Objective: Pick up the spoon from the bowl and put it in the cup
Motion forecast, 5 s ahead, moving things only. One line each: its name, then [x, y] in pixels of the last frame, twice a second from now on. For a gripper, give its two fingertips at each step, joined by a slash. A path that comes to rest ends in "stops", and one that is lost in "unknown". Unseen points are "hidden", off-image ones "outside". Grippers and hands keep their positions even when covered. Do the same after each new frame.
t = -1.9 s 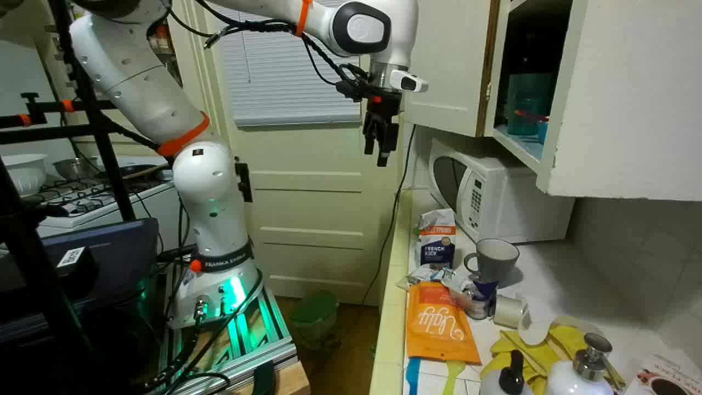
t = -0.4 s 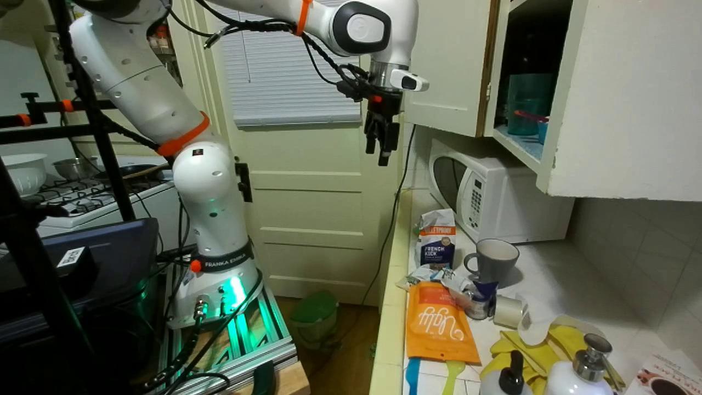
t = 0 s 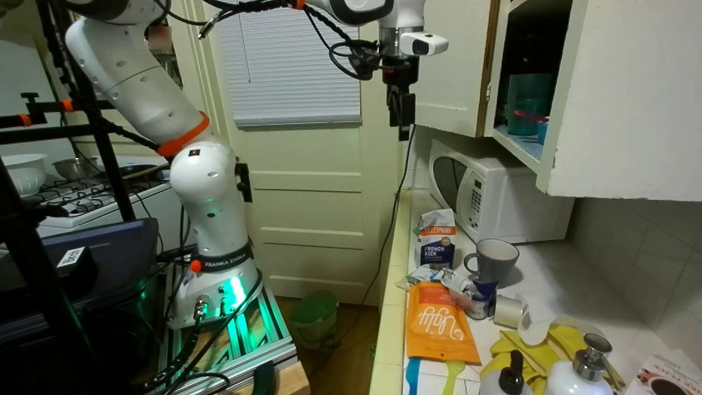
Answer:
red plastic spoon: [541, 120] [541, 120] [541, 120] [541, 120] [541, 120] [541, 120] [541, 120] [541, 120] [542, 117] [544, 109] [536, 95]
gripper: [404, 141]/[395, 128] [429, 112]/[422, 99] [472, 109]/[471, 87] [506, 99]/[505, 73] [509, 108]/[517, 73] [517, 121]/[531, 85] [532, 127]/[543, 100] [539, 114]/[542, 108] [540, 113]/[541, 109] [538, 110]/[539, 106] [519, 95]/[521, 91]

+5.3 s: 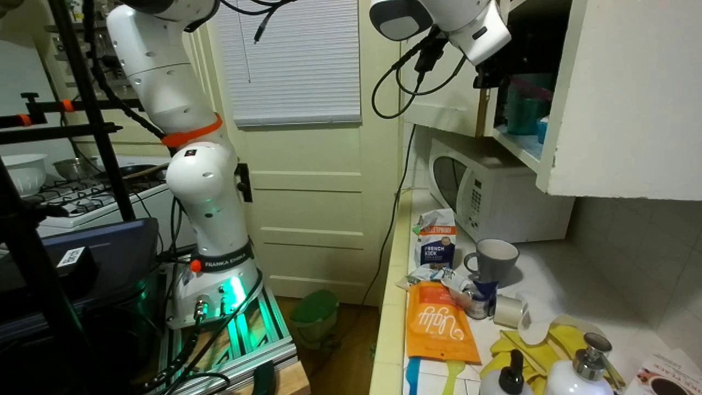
red plastic spoon: [525, 86] [476, 82] [457, 112] [424, 157] [427, 160] [447, 191] [467, 216] [476, 212] [481, 226] [480, 238] [476, 242]
gripper: [506, 85]/[507, 81] [453, 76]/[455, 72] [440, 107]/[443, 103] [413, 150]/[416, 147] [416, 154]/[419, 152] [433, 187]/[437, 185] [449, 203]/[452, 201] [463, 200]/[467, 197] [467, 215]/[470, 213] [466, 224]/[476, 216] [461, 223]/[486, 203]

